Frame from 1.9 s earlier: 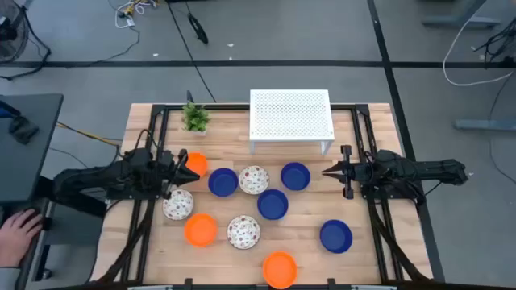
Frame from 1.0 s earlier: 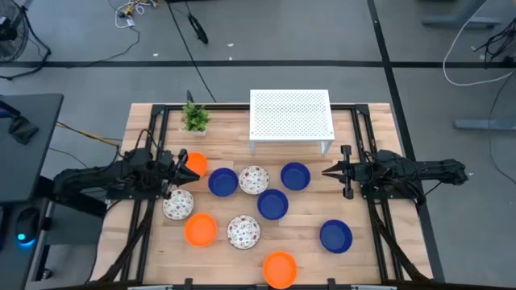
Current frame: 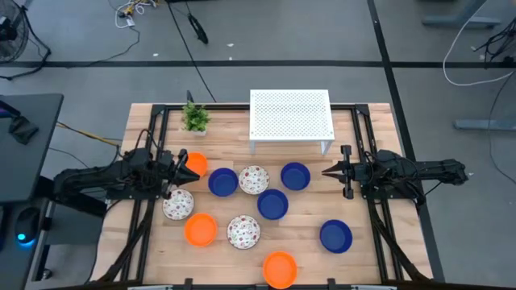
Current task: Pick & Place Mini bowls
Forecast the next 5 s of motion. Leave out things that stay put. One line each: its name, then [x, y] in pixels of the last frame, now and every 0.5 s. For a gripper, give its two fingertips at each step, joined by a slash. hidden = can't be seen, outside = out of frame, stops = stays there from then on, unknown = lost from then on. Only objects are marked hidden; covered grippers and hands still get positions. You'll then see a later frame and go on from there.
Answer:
robot's left gripper: [199, 177]/[199, 179] [199, 177]/[199, 179] [200, 175]/[199, 177] [186, 157]/[186, 159] [187, 149]/[187, 152] [187, 149]/[187, 151] [187, 144]/[187, 146] stops
robot's right gripper: [322, 174]/[322, 172] [322, 174]/[322, 172] [322, 173]/[322, 172] [324, 160]/[324, 158] [331, 151]/[332, 149] [340, 146]/[342, 145] [345, 179]/[345, 177] [324, 182]/[323, 180] [306, 192]/[303, 182] [300, 196]/[297, 185] [299, 188]/[298, 186]

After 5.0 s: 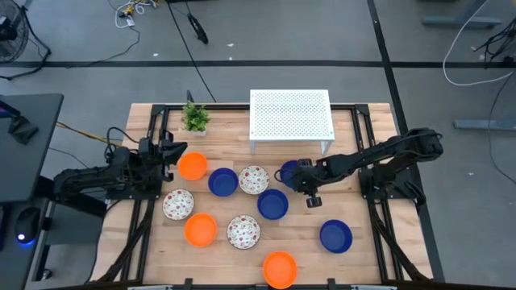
blue bowl: [294, 175] [288, 169] [269, 118] [267, 100] stops
robot's right gripper: [299, 188]/[298, 186] [293, 190]/[293, 190] [267, 130]/[267, 130] [265, 113]/[265, 113] [265, 112]/[265, 111] [263, 111]/[264, 108] [263, 115]/[263, 104] [274, 199]/[270, 190] [261, 248]/[255, 239] [260, 243]/[251, 234] [255, 240]/[254, 239]

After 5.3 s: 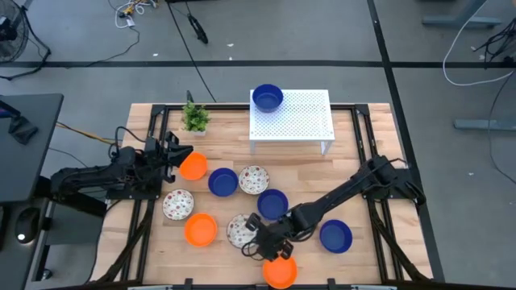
white floral bowl: [244, 231] [267, 173] [306, 115] [316, 99] [317, 96] stops
robot's right gripper: [255, 241]/[255, 241] [270, 197]/[270, 197] [307, 120]/[307, 120] [315, 111]/[315, 111] [315, 108]/[315, 108] [314, 107]/[314, 105] [313, 107]/[314, 105] [314, 109]/[318, 99] [303, 160]/[303, 147] [302, 260]/[295, 250] [301, 284]/[291, 273]

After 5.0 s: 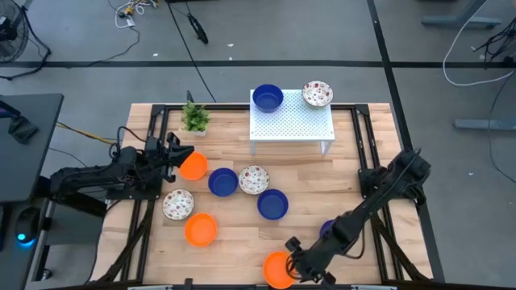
orange bowl: [280, 270] [280, 270] [283, 258] [279, 190] [284, 131] [291, 119] stops
robot's left gripper: [194, 147]/[194, 149] [194, 147]/[193, 149] [194, 149]/[194, 151] [194, 150]/[194, 152] [194, 151]/[194, 153] [194, 149]/[194, 151] [194, 148]/[194, 150] [194, 149]/[194, 150] [193, 153]/[193, 155] [213, 171]/[213, 171] [185, 206]/[185, 211]
robot's right gripper: [301, 284]/[291, 273] [297, 283]/[291, 278] [297, 277]/[297, 276] [283, 205]/[283, 205] [284, 141]/[284, 141] [289, 133]/[289, 133] [291, 132]/[291, 130] [293, 130]/[295, 120] [297, 188]/[295, 178] [304, 224]/[302, 218] [303, 223]/[302, 219]

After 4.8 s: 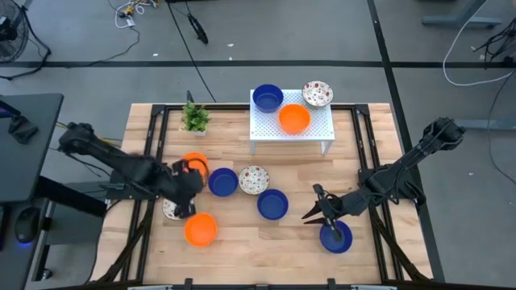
white floral bowl: [178, 205] [179, 203] [179, 201] [180, 196] [205, 195] [263, 209] [268, 218] [272, 218] [285, 217] [308, 154] [319, 99]
robot's left gripper: [200, 192]/[200, 193] [171, 209]/[173, 221] [178, 214]/[178, 222] [179, 217]/[179, 217] [203, 207]/[203, 208] [255, 224]/[254, 225] [260, 231]/[259, 231] [263, 229]/[262, 230] [260, 200]/[255, 216] [253, 189]/[253, 201] [254, 189]/[255, 200]
robot's right gripper: [304, 223]/[302, 219] [303, 223]/[302, 219] [303, 223]/[302, 220] [303, 223]/[302, 220] [299, 220]/[298, 216] [294, 234]/[286, 222] [283, 231]/[275, 220] [283, 231]/[283, 230] [294, 233]/[293, 233] [309, 180]/[309, 180] [316, 106]/[316, 106]

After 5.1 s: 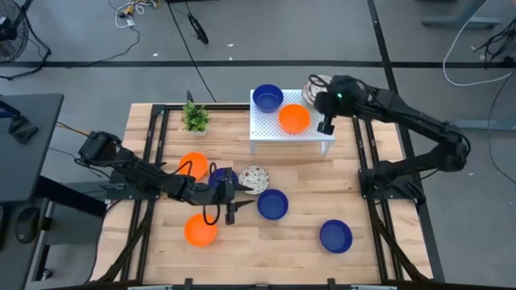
robot's right gripper: [315, 104]/[315, 104] [312, 99]/[312, 99] [313, 99]/[313, 99] [310, 102]/[310, 102] [310, 106]/[313, 101] [313, 103]/[315, 99] [312, 103]/[312, 102] [304, 92]/[304, 92] stops

